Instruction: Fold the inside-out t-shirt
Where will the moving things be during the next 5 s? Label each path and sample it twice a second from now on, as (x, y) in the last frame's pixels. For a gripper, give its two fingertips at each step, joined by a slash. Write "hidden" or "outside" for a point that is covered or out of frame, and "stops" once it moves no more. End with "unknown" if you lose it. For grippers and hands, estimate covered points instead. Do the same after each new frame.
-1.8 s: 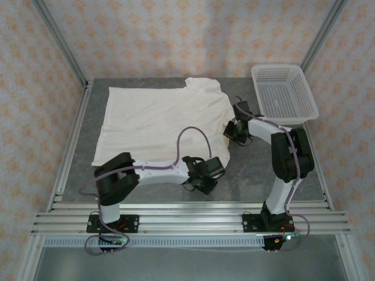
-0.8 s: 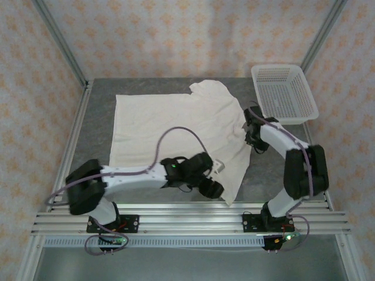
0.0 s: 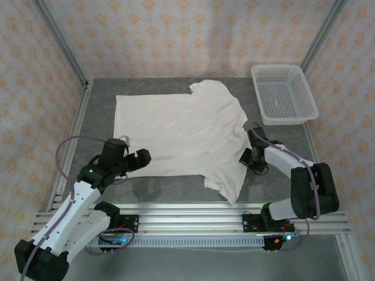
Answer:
white t-shirt: (183, 137) (188, 139) (190, 142) (191, 144) (192, 144) (191, 134) (190, 130) stops
robot's left gripper: (131, 161)/(148, 155) (112, 180)/(124, 168) (115, 187)/(123, 178) (117, 178)/(118, 177) (112, 181)/(112, 181) (115, 152)/(115, 152) (118, 144)/(118, 144) (120, 148)/(125, 143) (126, 133)/(134, 128) (147, 158)/(162, 156) (144, 159)/(162, 157)
robot's right gripper: (248, 164)/(248, 164) (256, 166)/(256, 166) (256, 165)/(256, 165) (257, 166)/(257, 166) (260, 175)/(260, 175) (258, 144)/(258, 144) (257, 134)/(257, 134) (249, 134)/(252, 137) (253, 150)/(259, 155) (242, 170)/(246, 173) (236, 129)/(236, 129)

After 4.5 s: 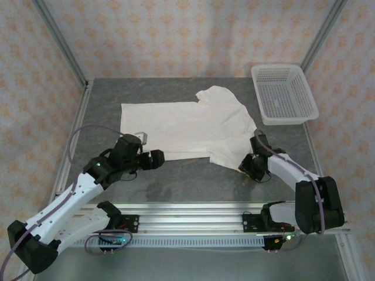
white t-shirt: (190, 130) (189, 129) (189, 128) (188, 128) (187, 131) (191, 143) (191, 143) (191, 146) (191, 149) stops
robot's left gripper: (147, 158)/(162, 156) (144, 159)/(162, 157) (137, 158)/(158, 156) (140, 149)/(140, 149) (135, 154)/(135, 154) (126, 177)/(126, 177) (137, 146)/(137, 146) (132, 161)/(132, 161) (125, 171)/(125, 171) (122, 152)/(132, 145) (123, 150)/(133, 144)
robot's right gripper: (242, 170)/(246, 173) (236, 130)/(236, 130) (234, 109)/(239, 114) (246, 147)/(246, 147) (249, 152)/(249, 152) (252, 175)/(252, 176) (247, 148)/(247, 148) (245, 154)/(245, 154) (245, 158)/(245, 158) (248, 120)/(255, 122) (244, 125)/(252, 126)

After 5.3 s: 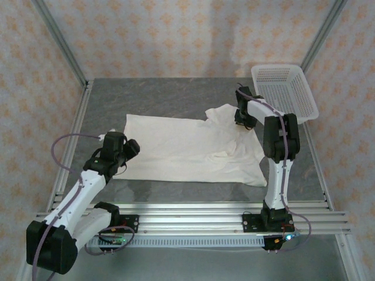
white t-shirt: (191, 150) (190, 147) (190, 147) (190, 147) (190, 147) (190, 147) (190, 150) (189, 154) (190, 157) stops
robot's left gripper: (124, 152)/(134, 145) (121, 128)/(132, 120) (118, 119)/(126, 112) (124, 117)/(128, 113) (121, 116)/(121, 116) (117, 121)/(117, 121) (111, 124)/(111, 124) (107, 139)/(107, 139) (105, 155)/(105, 155) (103, 151)/(108, 144) (121, 141)/(129, 135)
robot's right gripper: (242, 123)/(248, 125) (242, 116)/(242, 116) (241, 116)/(241, 116) (240, 114)/(240, 114) (244, 114)/(244, 114) (244, 114)/(244, 114) (250, 120)/(250, 120) (251, 126)/(251, 126) (245, 151)/(246, 152) (244, 118)/(253, 122) (236, 127)/(243, 129)

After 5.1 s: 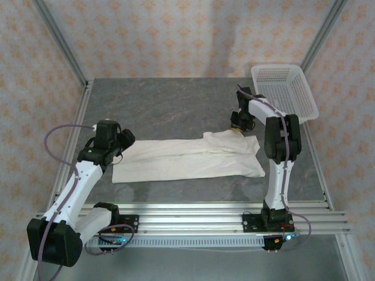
white t-shirt: (190, 158) (189, 158) (189, 159) (189, 159) (189, 159) (190, 158) (193, 155) (186, 150) (180, 146) (177, 143) (177, 143)
robot's left gripper: (121, 142)/(130, 136) (120, 145)/(130, 138) (124, 146)/(133, 140) (132, 147)/(142, 142) (132, 148)/(142, 143) (144, 149)/(144, 149) (154, 152)/(154, 152) (166, 112)/(166, 112) (177, 104)/(177, 104) (145, 116)/(150, 113) (142, 164)/(152, 157)
robot's right gripper: (235, 128)/(238, 129) (237, 127)/(237, 127) (244, 163)/(249, 167) (218, 140)/(226, 143) (206, 151)/(211, 153) (204, 153)/(210, 155) (235, 147)/(235, 147) (212, 159)/(212, 159) (188, 163)/(188, 163) (206, 170)/(211, 172) (192, 176)/(194, 177)

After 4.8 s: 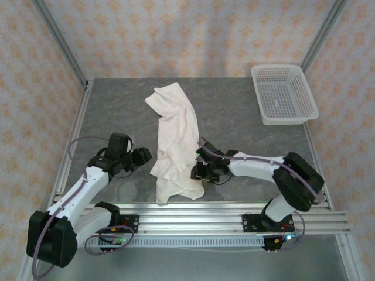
white t-shirt: (177, 143) (177, 142) (179, 142) (179, 142) (180, 142) (179, 140) (174, 132) (168, 125) (164, 119) (164, 114) (165, 110)
robot's left gripper: (143, 161)/(150, 156) (147, 175)/(159, 167) (158, 174)/(166, 169) (160, 174)/(165, 170) (167, 173)/(175, 168) (173, 170)/(173, 170) (162, 179)/(162, 179) (151, 153)/(151, 153) (144, 117)/(144, 117) (149, 105)/(150, 104) (128, 103)/(134, 95)
robot's right gripper: (194, 177)/(201, 178) (193, 172)/(193, 172) (197, 172)/(197, 172) (198, 172)/(198, 172) (198, 172)/(198, 172) (200, 171)/(200, 171) (201, 179)/(201, 179) (189, 140)/(189, 140) (179, 102)/(179, 102) (174, 92)/(174, 92) (187, 95)/(196, 100)

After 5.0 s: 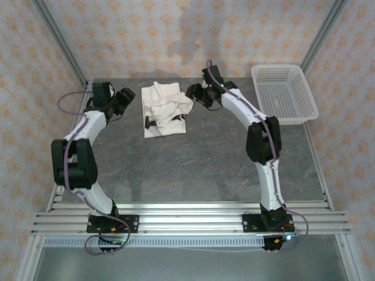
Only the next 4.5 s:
white t-shirt: (165, 110) (165, 110) (168, 122) (169, 130) (171, 138) stops
robot's left gripper: (128, 103)/(134, 95) (141, 131)/(147, 126) (151, 145)/(152, 145) (146, 157)/(153, 152) (157, 157)/(164, 152) (165, 151)/(168, 148) (159, 129)/(159, 129) (148, 117)/(151, 112) (138, 111)/(144, 103) (143, 119)/(152, 113)
robot's right gripper: (187, 96)/(197, 101) (178, 124)/(186, 127) (187, 140)/(187, 140) (195, 144)/(201, 147) (196, 131)/(203, 134) (196, 131)/(198, 132) (192, 116)/(192, 116) (181, 100)/(185, 103) (191, 112)/(200, 116) (182, 111)/(190, 113)

